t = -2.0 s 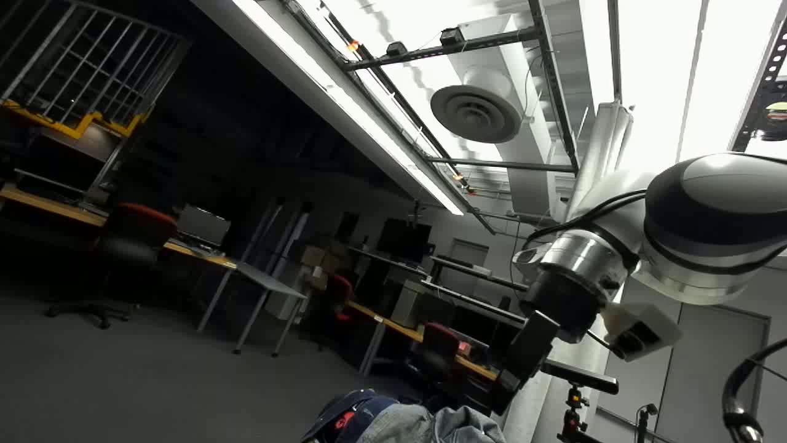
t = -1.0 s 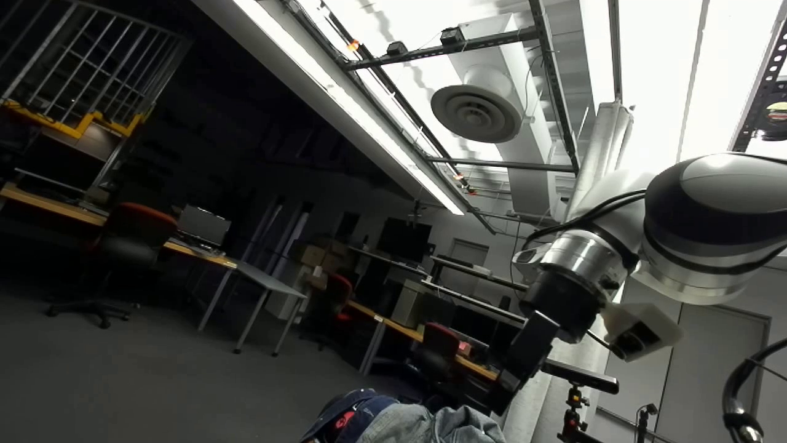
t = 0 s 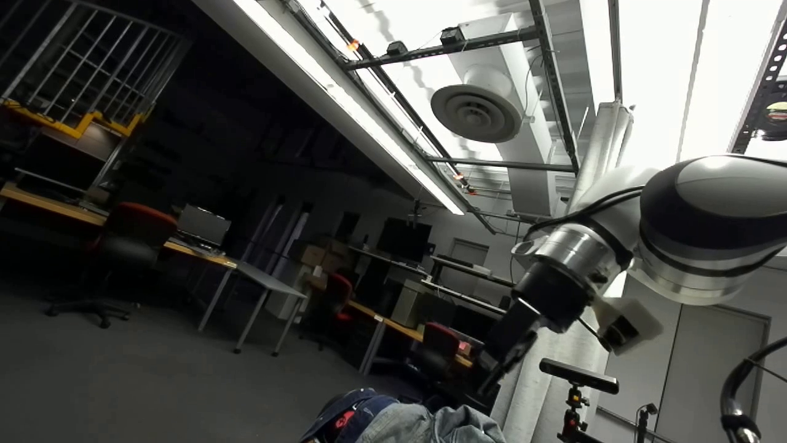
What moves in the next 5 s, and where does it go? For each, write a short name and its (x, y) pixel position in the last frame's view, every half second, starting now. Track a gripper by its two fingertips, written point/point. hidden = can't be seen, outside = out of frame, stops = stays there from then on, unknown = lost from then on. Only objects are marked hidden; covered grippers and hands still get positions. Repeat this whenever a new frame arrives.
gripper: (481, 390)/(471, 387) (416, 303)/(389, 291) (407, 299)/(380, 287) (413, 310)/(385, 299) (446, 331)/(418, 322) (486, 363)/(454, 355) (515, 405)/(480, 397) (525, 436)/(487, 426) (505, 437)/(470, 427) (484, 440)/(453, 432) (465, 438)/(454, 436)

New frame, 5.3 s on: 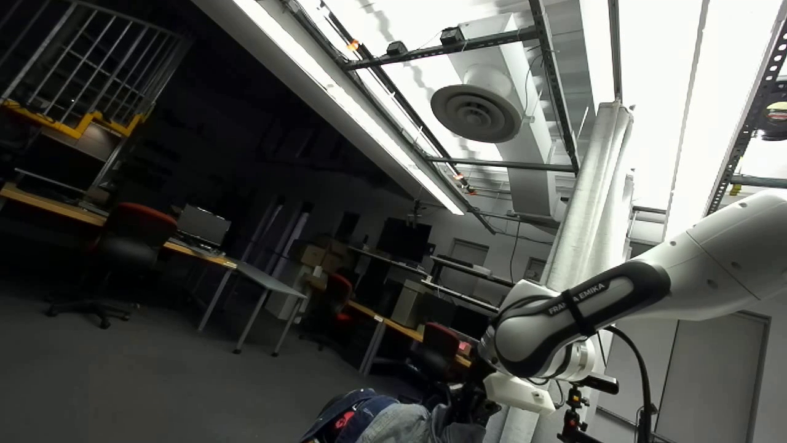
blue and gray garment: (395, 432) (380, 413) (366, 394) (301, 368) (229, 342) (276, 367) (307, 391) hidden hidden hidden hidden
gripper: (455, 430)/(453, 429) (419, 380)/(417, 380) (378, 300)/(376, 299) (364, 215)/(362, 214) (357, 185)/(355, 184) (350, 232)/(349, 231) (360, 298)/(358, 298) (393, 333)/(382, 330) (430, 335)/(405, 330) (441, 335)/(413, 328) (440, 335)/(413, 329)

